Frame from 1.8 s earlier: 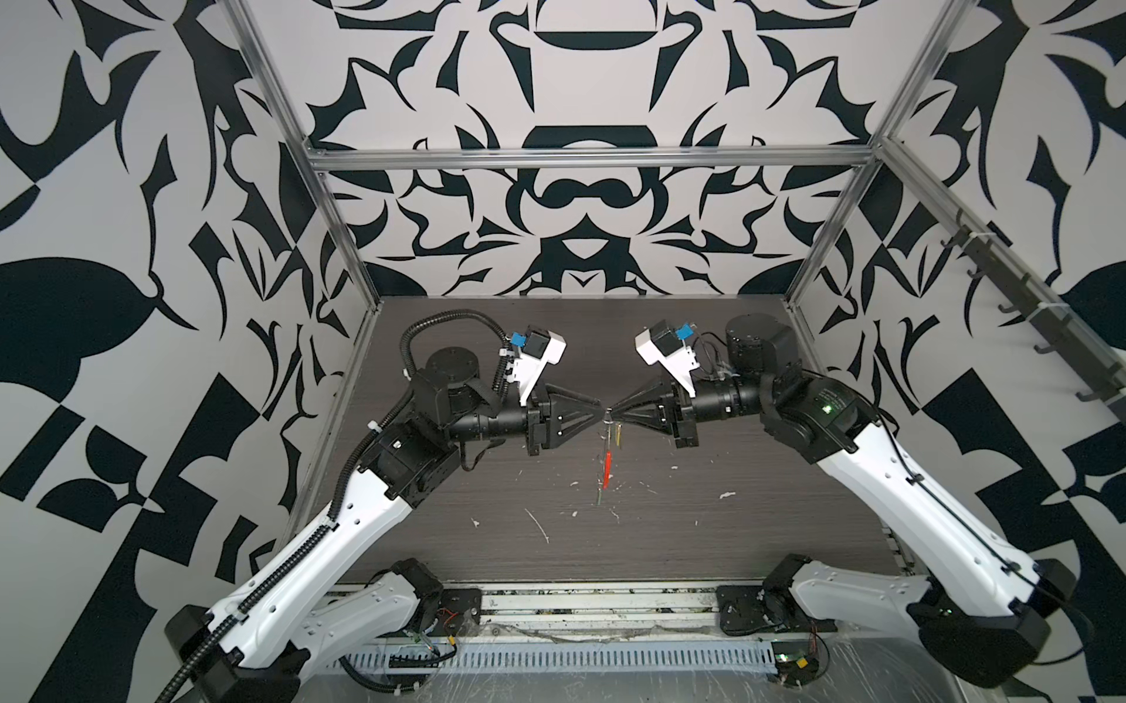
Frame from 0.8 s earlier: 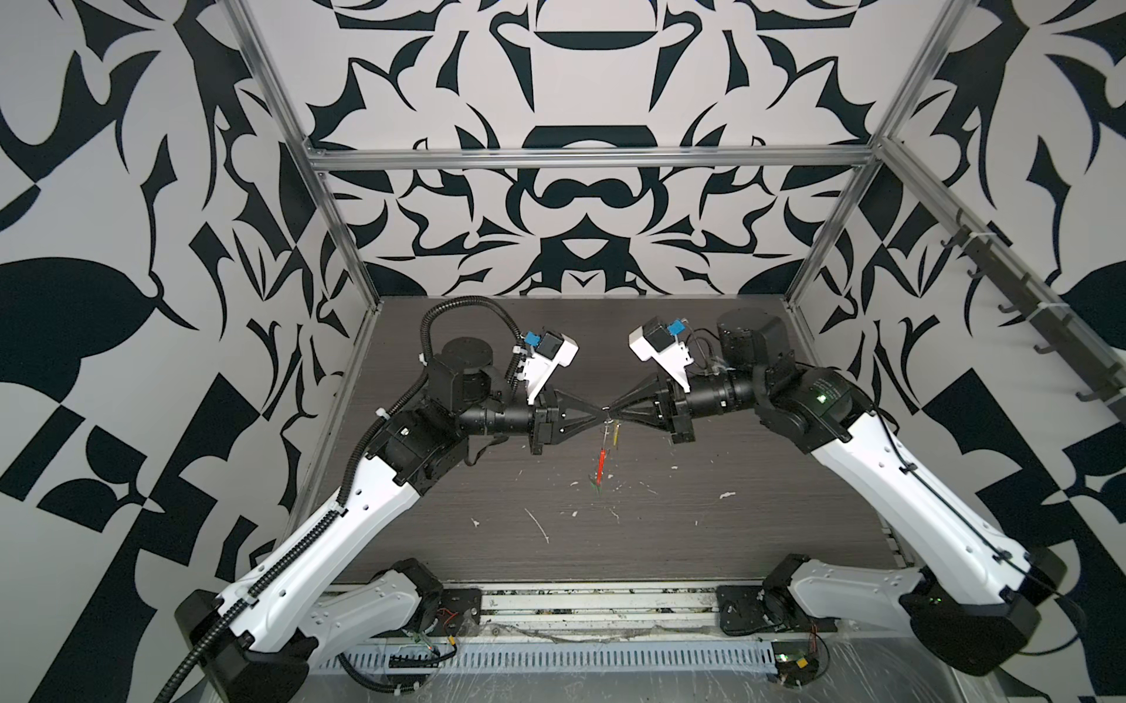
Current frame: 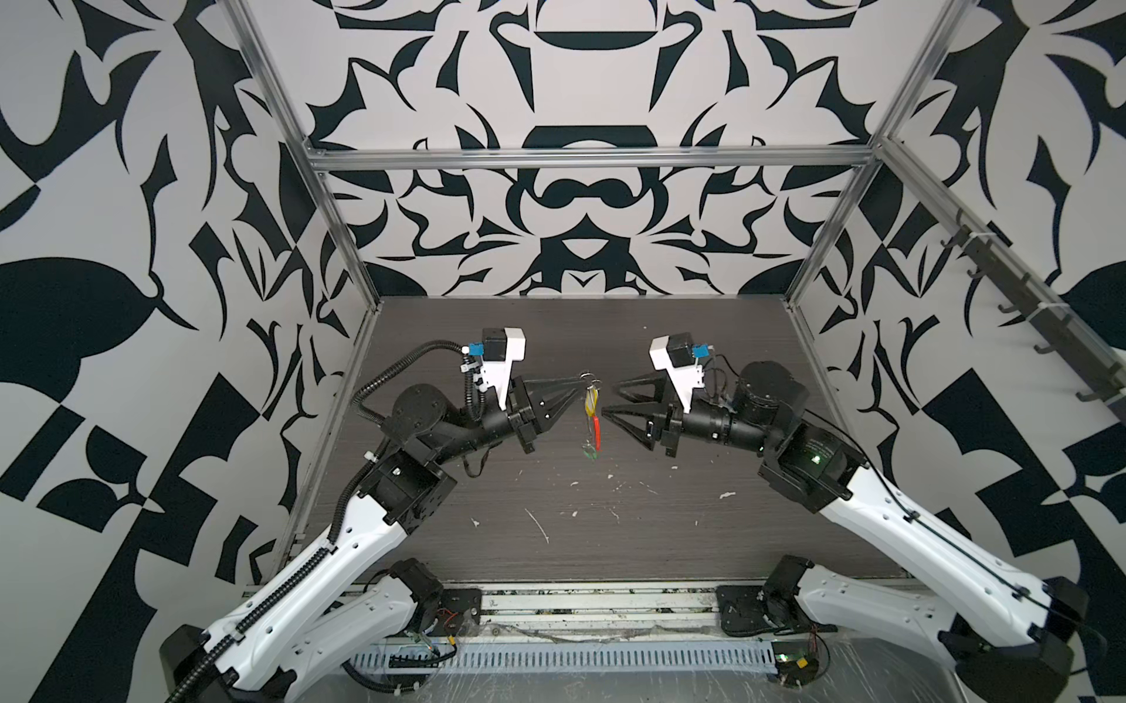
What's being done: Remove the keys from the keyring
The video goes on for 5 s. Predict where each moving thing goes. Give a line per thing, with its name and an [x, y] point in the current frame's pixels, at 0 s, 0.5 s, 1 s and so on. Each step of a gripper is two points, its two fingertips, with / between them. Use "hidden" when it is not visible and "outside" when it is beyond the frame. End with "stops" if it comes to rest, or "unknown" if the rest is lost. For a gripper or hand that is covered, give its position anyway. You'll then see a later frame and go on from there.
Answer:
keyring with red sleeve and colored keys: [593, 418] [595, 422] [591, 425] [576, 428] [565, 432] [594, 450] [586, 429] [587, 431] [588, 431] [586, 434] [589, 447]
robot's left gripper: [575, 373]/[575, 373] [580, 377]/[580, 377] [580, 378]/[580, 378] [577, 376]/[577, 376] [575, 376]/[575, 376] [573, 388]/[573, 388] [573, 390]/[573, 390] [573, 387]/[573, 387] [575, 385]/[575, 385] [575, 383]/[575, 383] [573, 386]/[579, 397]
robot's right gripper: [604, 408]/[613, 386] [589, 413]/[598, 389] [587, 409]/[592, 394] [587, 406]/[587, 404] [581, 410]/[582, 408] [602, 439]/[612, 412] [602, 390]/[607, 369] [597, 403]/[596, 387] [594, 402]/[593, 392] [590, 398]/[590, 396] [598, 413]/[598, 413]

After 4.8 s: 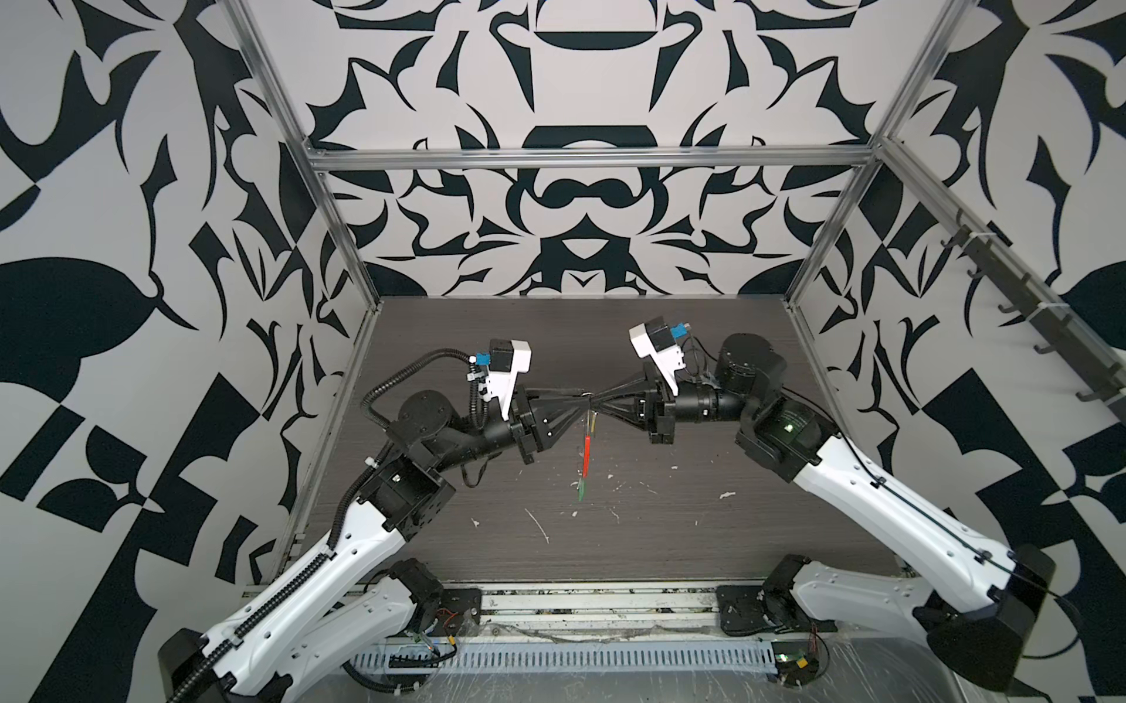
keyring with red sleeve and colored keys: [586, 445] [594, 451] [602, 456] [607, 458] [607, 457] [603, 457] [603, 445] [595, 420] [592, 426] [583, 426] [562, 421]
robot's left gripper: [575, 383]/[579, 392] [584, 396]/[590, 405] [592, 411]/[595, 417] [595, 407]/[601, 416] [597, 410]/[600, 415] [601, 412]/[601, 412] [585, 397]/[585, 397] [577, 375]/[577, 375] stops
robot's right gripper: [591, 403]/[591, 402] [608, 421]/[608, 420] [608, 426]/[608, 426] [610, 427]/[610, 427] [611, 425]/[611, 424] [609, 424]/[609, 423] [616, 414]/[622, 395] [606, 400]/[616, 380] [586, 414]/[595, 394] [586, 401]/[587, 400] [574, 404]/[575, 402]

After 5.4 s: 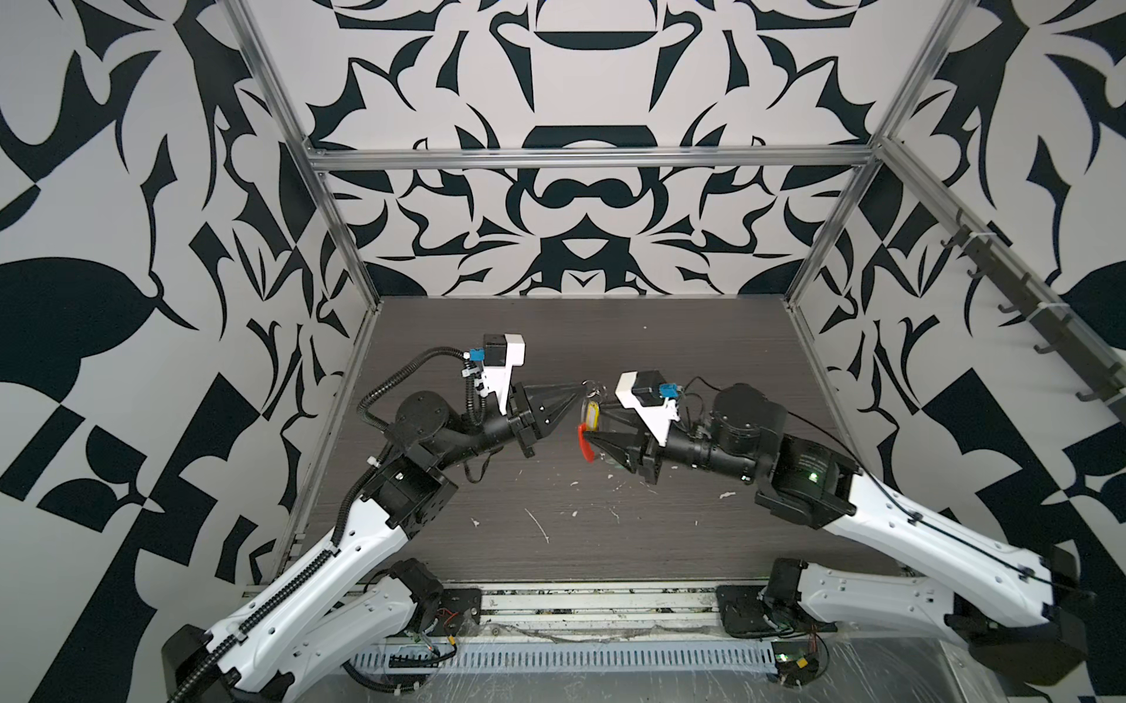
keyring with red sleeve and colored keys: [588, 424] [581, 432] [595, 437] [590, 433] [589, 436] [596, 446] [604, 457] [605, 460] [604, 462] [603, 445] [598, 431]
robot's left gripper: [574, 378]/[574, 378] [576, 384]/[576, 384] [575, 385]/[575, 385] [575, 384]/[575, 384] [576, 383]/[576, 383] [577, 382]/[580, 387] [581, 388]/[588, 399] [596, 416]/[600, 424] [602, 418]/[602, 418] [591, 400]/[591, 400] [580, 379]/[580, 379]
robot's right gripper: [585, 432]/[595, 407] [601, 391]/[606, 373] [601, 388]/[602, 374] [596, 396]/[595, 384] [596, 397]/[595, 391] [594, 397]/[594, 397] [607, 415]/[607, 415] [607, 423]/[607, 423] [609, 424]/[609, 424] [620, 407]/[624, 395] [620, 395]/[627, 380]

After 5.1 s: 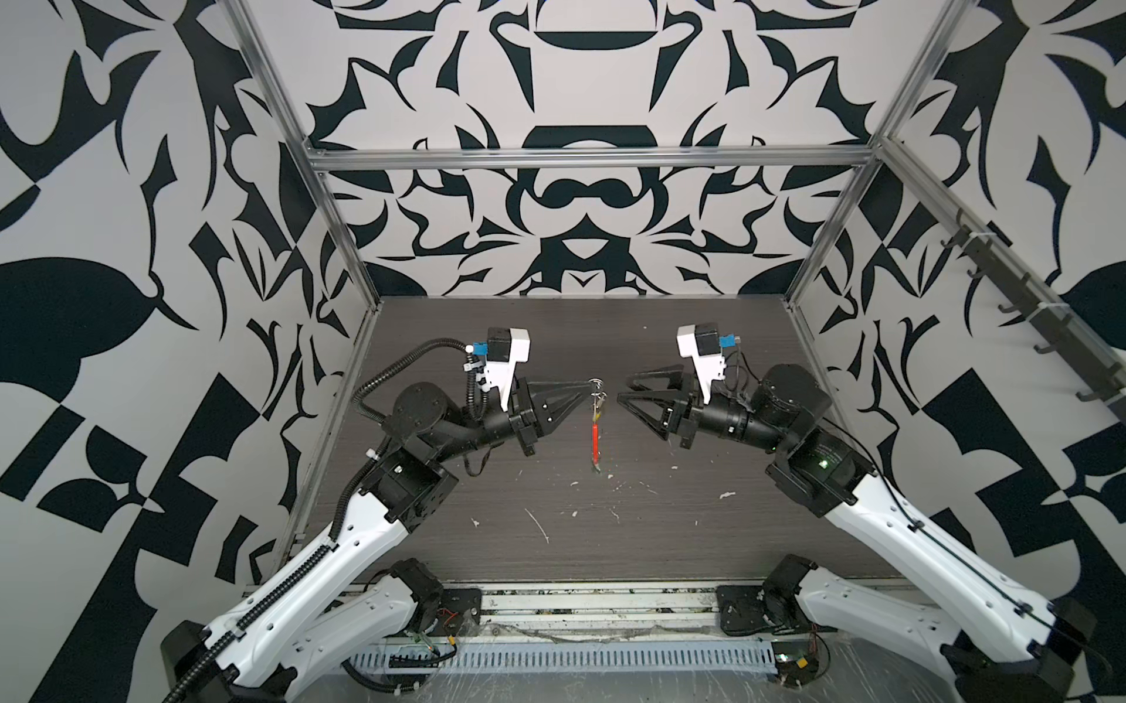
keyring with red sleeve and colored keys: [596, 427] [595, 430] [594, 428] [585, 423] [579, 423] [582, 427] [584, 432] [583, 429] [586, 426] [619, 438] [610, 444]
robot's left gripper: [580, 376]/[580, 376] [582, 375]/[582, 375] [582, 375]/[582, 375] [583, 377]/[583, 377] [581, 377]/[581, 377] [576, 377]/[576, 377] [575, 374]/[575, 374] [571, 371]/[571, 371] [566, 374]/[574, 388] [591, 392]/[598, 404] [601, 407]/[602, 409]
robot's right gripper: [619, 397]/[624, 380] [598, 421]/[601, 400] [591, 421]/[592, 416] [581, 425]/[582, 423] [584, 437]/[587, 423] [611, 430]/[616, 402] [594, 391]/[598, 370] [589, 387]/[590, 381] [602, 388]/[602, 388] [613, 409]/[613, 408] [608, 415]/[608, 414]

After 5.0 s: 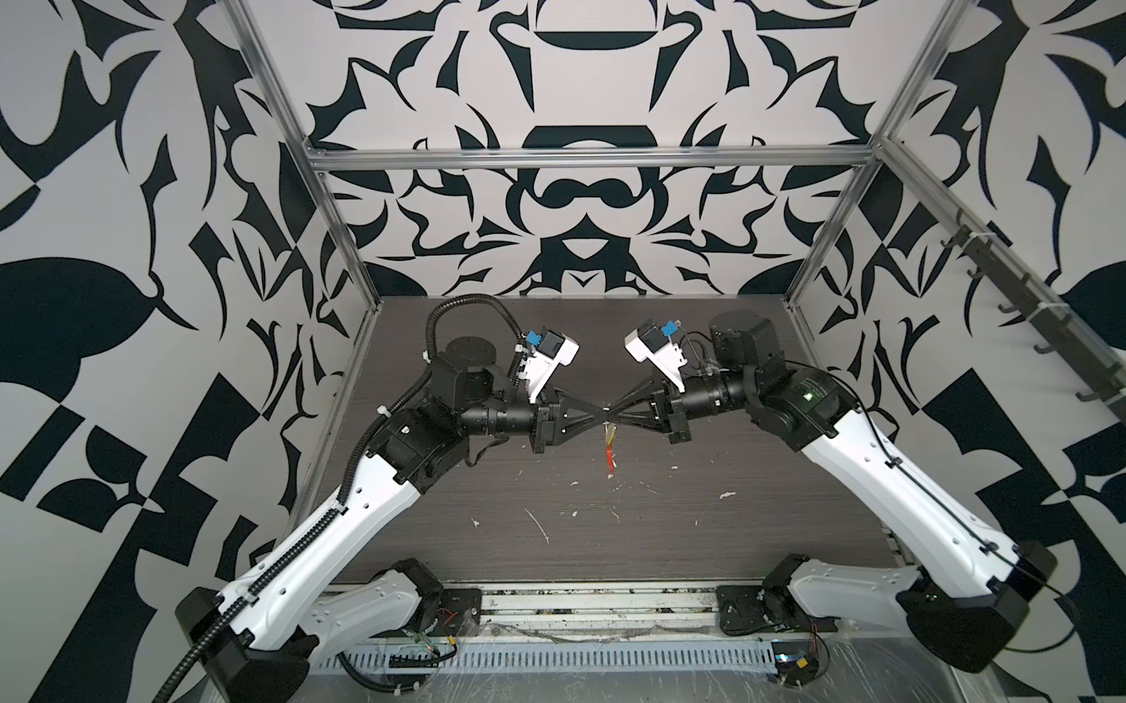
keyring with red sleeve and colored keys: [611, 445] [604, 439] [597, 433] [587, 426] [581, 423] [587, 425] [575, 417] [565, 411] [575, 420] stops
robot's left gripper: [600, 407]/[602, 409] [595, 397]/[595, 397] [581, 385]/[581, 385] [581, 377]/[581, 377] [582, 377]/[582, 377] [580, 374]/[580, 374] [581, 368]/[581, 368] [579, 370]/[579, 370] stops
robot's right gripper: [608, 414]/[608, 414] [605, 404]/[607, 396] [613, 398]/[620, 382] [594, 417]/[602, 395] [591, 401]/[597, 391] [594, 400]/[594, 398] [584, 402]/[584, 400] [582, 409]/[588, 399] [616, 419]/[626, 396] [598, 395]/[600, 378] [592, 392]/[592, 382]

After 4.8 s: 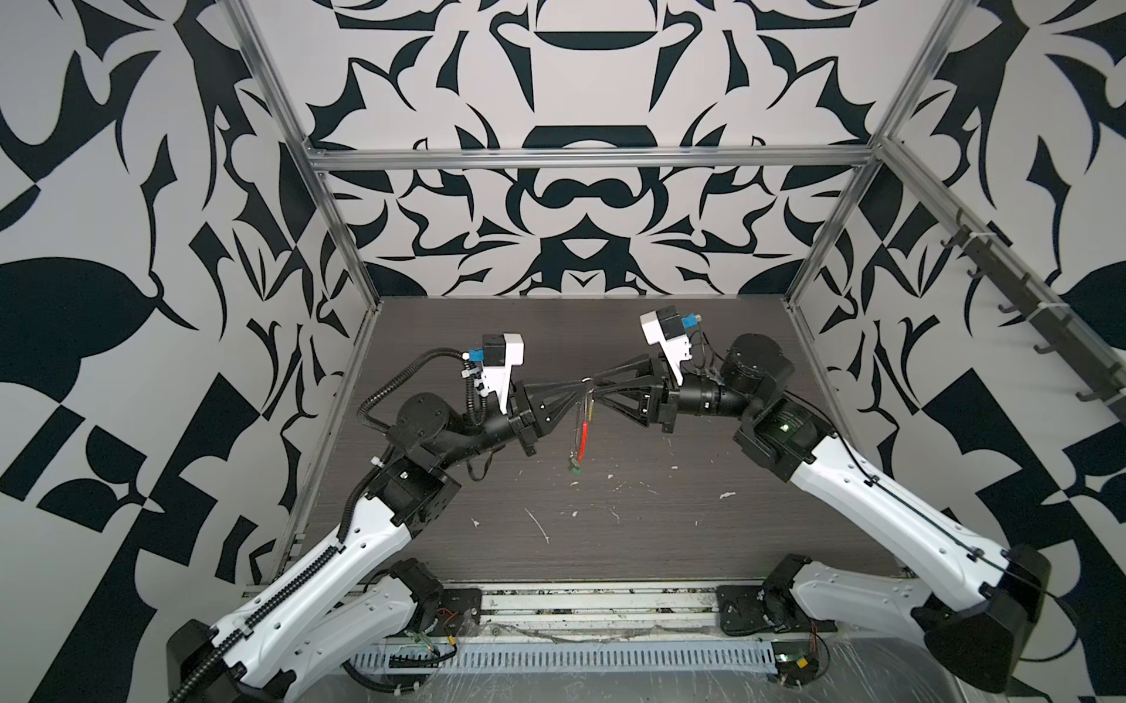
keyring with red sleeve and colored keys: [582, 425] [582, 425] [583, 426] [589, 434] [601, 448] [604, 450] [606, 450] [607, 450] [608, 447] [608, 445] [605, 432]
robot's left gripper: [575, 376]/[575, 376] [576, 376]/[576, 376] [576, 375]/[576, 375] [572, 376]/[579, 387] [585, 392]/[593, 401] [594, 401]/[599, 408] [589, 393]/[595, 401] [596, 400]/[601, 407] [599, 402]/[602, 407] [602, 402]/[602, 402] [590, 390]/[591, 390]
robot's right gripper: [594, 393]/[594, 379] [592, 392]/[591, 383] [591, 389]/[591, 387] [593, 400]/[593, 400] [605, 414]/[606, 414] [607, 415]/[608, 415] [609, 415]/[609, 415] [609, 412]/[609, 412] [608, 412]/[608, 412] [608, 411]/[608, 410] [625, 404]/[632, 387]

